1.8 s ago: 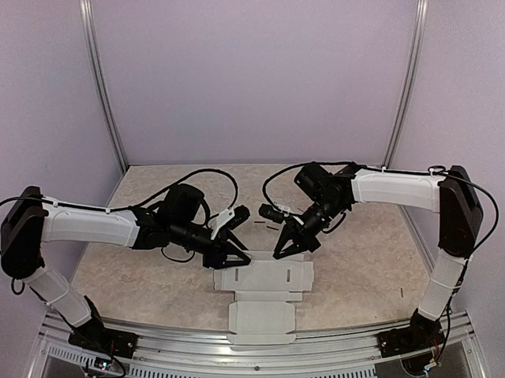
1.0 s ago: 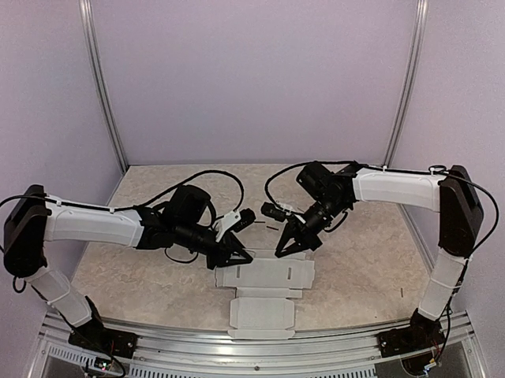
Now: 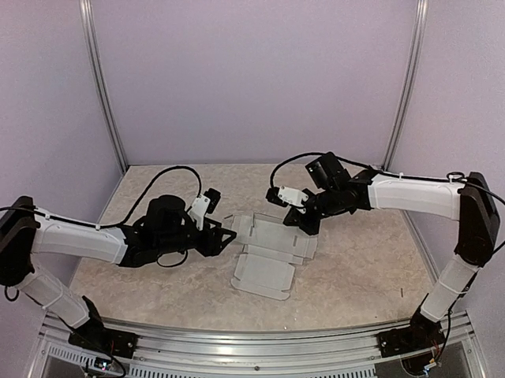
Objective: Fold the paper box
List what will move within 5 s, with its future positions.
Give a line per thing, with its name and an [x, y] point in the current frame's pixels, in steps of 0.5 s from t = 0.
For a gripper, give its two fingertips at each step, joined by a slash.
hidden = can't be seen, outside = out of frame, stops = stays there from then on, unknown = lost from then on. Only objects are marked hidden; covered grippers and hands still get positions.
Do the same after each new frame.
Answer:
robot's left gripper: [221, 225]/[235, 234] [216, 231]/[230, 236] [204, 237]/[218, 241] [192, 233]/[205, 236] [202, 228]/[214, 231] [213, 229]/[223, 235] [221, 233]/[230, 241] [228, 234]/[237, 245] [232, 228]/[241, 240] [228, 224]/[236, 236] [221, 213]/[230, 224]
robot's right gripper: [285, 223]/[285, 223] [286, 221]/[286, 220] [275, 213]/[276, 213] [271, 227]/[271, 226] [270, 235]/[270, 234] [269, 237]/[269, 235] [271, 235]/[271, 234] [272, 233]/[272, 232] [273, 231]/[273, 230] [271, 231]/[271, 230] [268, 221]/[268, 221]

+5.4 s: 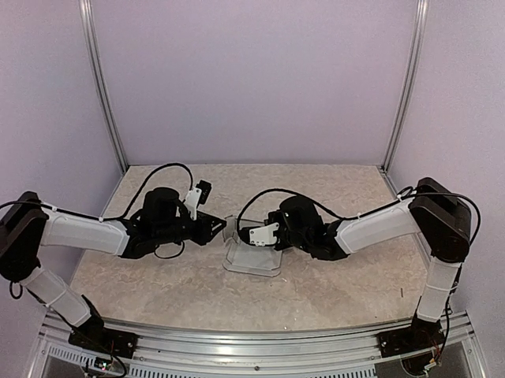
white paper box: [257, 246] [258, 248] [259, 249] [261, 249] [262, 250] [263, 251] [264, 253] [265, 255] stops
robot's left gripper: [219, 221]/[225, 223] [224, 249]/[228, 249] [236, 256]/[236, 256] [233, 256]/[233, 256] [222, 254]/[222, 254] [200, 224]/[209, 227] [222, 235]/[229, 241] [231, 235]/[237, 242] [234, 239]/[240, 247] [237, 237]/[243, 246] [237, 235]/[243, 243]
robot's right gripper: [267, 222]/[267, 221] [269, 225]/[269, 225] [271, 226]/[271, 225] [271, 224]/[271, 223] [274, 223]/[274, 222] [274, 222]/[274, 221] [274, 225]/[274, 224] [274, 229]/[274, 228] stops

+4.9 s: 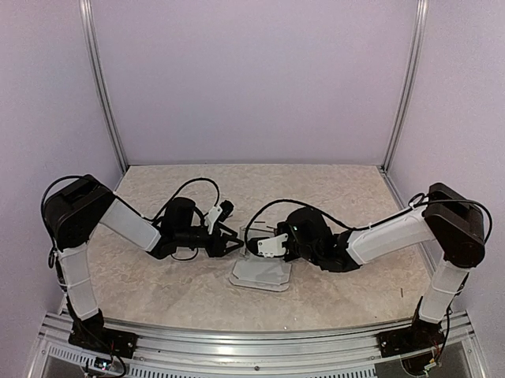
robot's left gripper: [236, 235]/[242, 243] [240, 237]/[245, 246] [243, 239]/[249, 248] [232, 239]/[239, 250] [220, 214]/[228, 221] [231, 231]/[238, 239] [235, 236]/[242, 245] [244, 234]/[250, 243] [248, 236]/[253, 243] [249, 235]/[252, 239] [247, 232]/[250, 235]
robot's right gripper: [275, 231]/[275, 231] [276, 234]/[276, 234] [276, 237]/[276, 237] [276, 236]/[276, 235] [276, 236]/[276, 235] [277, 236]/[277, 235] [277, 236]/[277, 236] [277, 237]/[277, 236] [278, 237]/[278, 236] [277, 238]/[277, 237] [265, 239]/[264, 223]

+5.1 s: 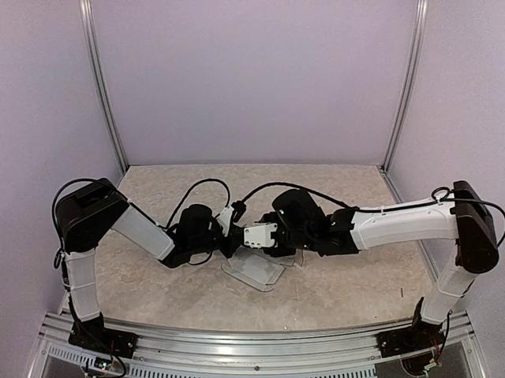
robot's left gripper: [247, 232]/[250, 235] [253, 239]/[256, 243] [255, 239]/[257, 242] [250, 235]/[255, 240] [241, 237]/[251, 247] [249, 238]/[254, 244] [249, 240]/[252, 243] [250, 239]/[253, 241] [248, 237]/[251, 240] [240, 235]/[252, 248] [265, 201]/[275, 215]
robot's right gripper: [262, 240]/[262, 222] [273, 226]/[277, 213] [269, 250]/[272, 242] [268, 249]/[271, 243] [271, 244]/[274, 239] [271, 244]/[274, 239] [272, 243]/[275, 239] [272, 237]/[276, 232] [285, 241]/[289, 236] [299, 249]/[302, 241] [314, 260]/[317, 249]

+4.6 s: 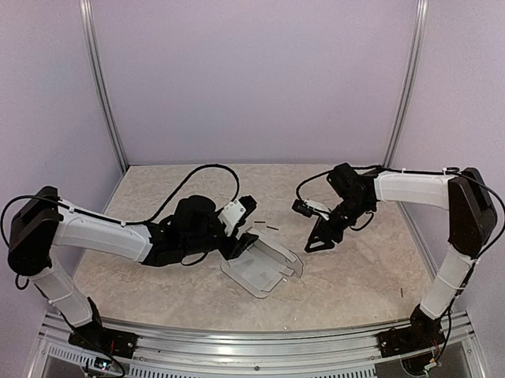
white paper box: [262, 262] [262, 265] [258, 271] [257, 272] [257, 271] [257, 271] [258, 268] [260, 265] [262, 268] [259, 272] [255, 276]
robot's left gripper: [244, 223]/[257, 237] [261, 214]/[269, 228] [252, 227]/[259, 239] [249, 228]/[257, 244] [260, 244]/[264, 261] [262, 239]/[265, 252] [257, 238]/[261, 248] [257, 238]/[261, 248] [262, 240]/[266, 253] [236, 225]/[248, 234] [230, 246]/[239, 251]
robot's right gripper: [307, 250]/[310, 241] [309, 264]/[312, 252] [296, 261]/[298, 249] [289, 256]/[292, 245] [308, 264]/[310, 251] [306, 266]/[308, 254] [306, 265]/[308, 254] [306, 256]/[308, 247] [306, 239]/[307, 229] [298, 246]/[298, 235] [289, 255]/[289, 245]

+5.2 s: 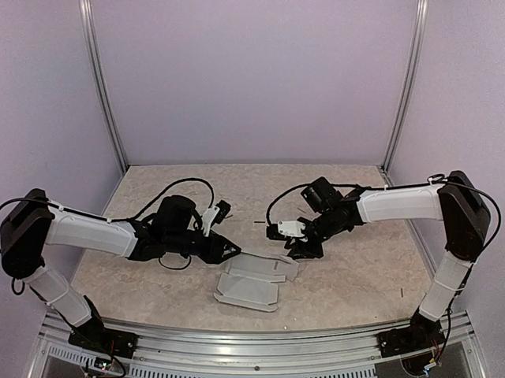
white paper box: [254, 279] [253, 284] [249, 286] [244, 287] [240, 288] [240, 289] [240, 287] stops
robot's left gripper: [231, 246]/[239, 250] [225, 259]/[233, 265] [241, 254]/[248, 268] [231, 238]/[249, 242] [203, 263]/[218, 257] [225, 266]/[236, 259] [233, 247]/[248, 245] [224, 260]/[229, 277] [241, 256]/[243, 268] [243, 256]/[242, 266] [246, 256]/[245, 260]
robot's right gripper: [287, 259]/[286, 248] [297, 270]/[295, 257] [299, 276]/[298, 263] [293, 278]/[292, 266] [280, 285]/[278, 272] [280, 279]/[280, 265] [289, 275]/[289, 260] [301, 256]/[303, 242] [304, 253]/[306, 238] stops

